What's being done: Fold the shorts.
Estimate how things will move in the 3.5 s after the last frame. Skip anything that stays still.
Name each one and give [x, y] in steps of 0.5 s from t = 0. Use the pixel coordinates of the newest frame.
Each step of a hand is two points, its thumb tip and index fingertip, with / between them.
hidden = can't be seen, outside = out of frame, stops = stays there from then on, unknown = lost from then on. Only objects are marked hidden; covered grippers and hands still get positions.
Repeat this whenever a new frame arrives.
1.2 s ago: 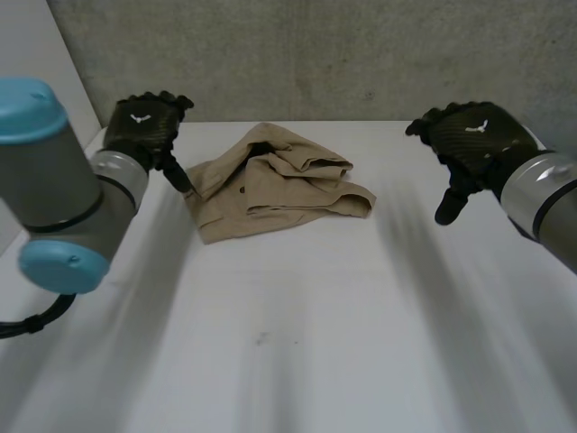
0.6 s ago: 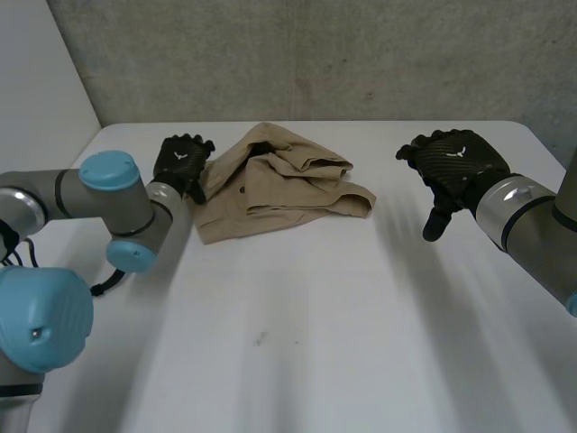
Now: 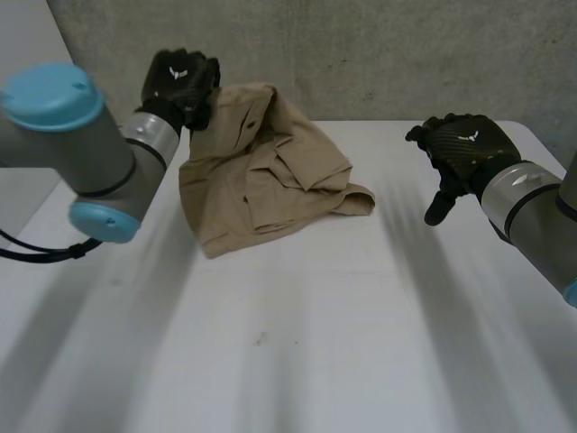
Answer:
tan shorts: [265, 171] [296, 165] [248, 160] [200, 155] [151, 150] [186, 193] [220, 237] [247, 272]
left robot hand: [206, 112]/[215, 85] [220, 77]/[232, 47] [241, 79]/[255, 51] [263, 81]/[279, 55] [284, 83]/[302, 59] [216, 137]/[230, 101] [148, 191]/[158, 142] [94, 235]/[101, 176]
right robot hand: [429, 222]/[408, 137] [362, 210]/[368, 130] [397, 205]/[398, 121] [432, 201]/[427, 113] [466, 196]/[457, 105] [398, 212]/[389, 139] [330, 227]/[321, 174] [276, 240]/[266, 202]

